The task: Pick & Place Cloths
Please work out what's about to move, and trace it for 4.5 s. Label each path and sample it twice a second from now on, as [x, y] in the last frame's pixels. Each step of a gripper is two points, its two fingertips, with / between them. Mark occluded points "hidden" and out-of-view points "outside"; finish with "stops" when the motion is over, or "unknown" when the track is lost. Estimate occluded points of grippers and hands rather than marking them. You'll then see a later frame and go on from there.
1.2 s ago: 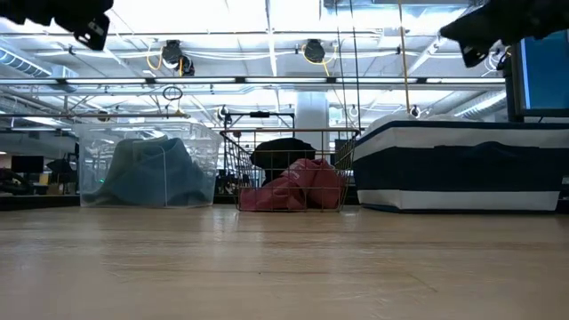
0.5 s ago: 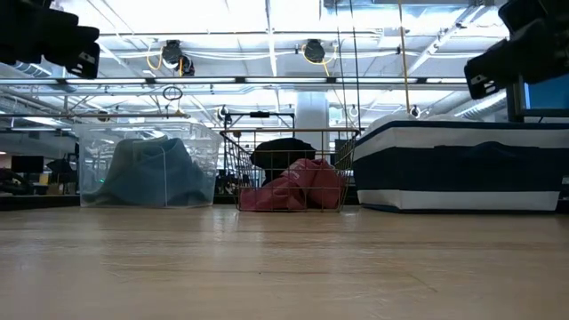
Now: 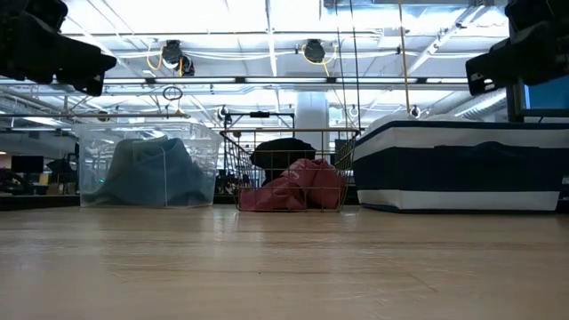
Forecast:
robot's left gripper: [113, 61]/[98, 53] [125, 71]/[113, 64] [127, 67]/[115, 60] stops
robot's right gripper: [474, 66]/[474, 66] [467, 80]/[467, 80] stops

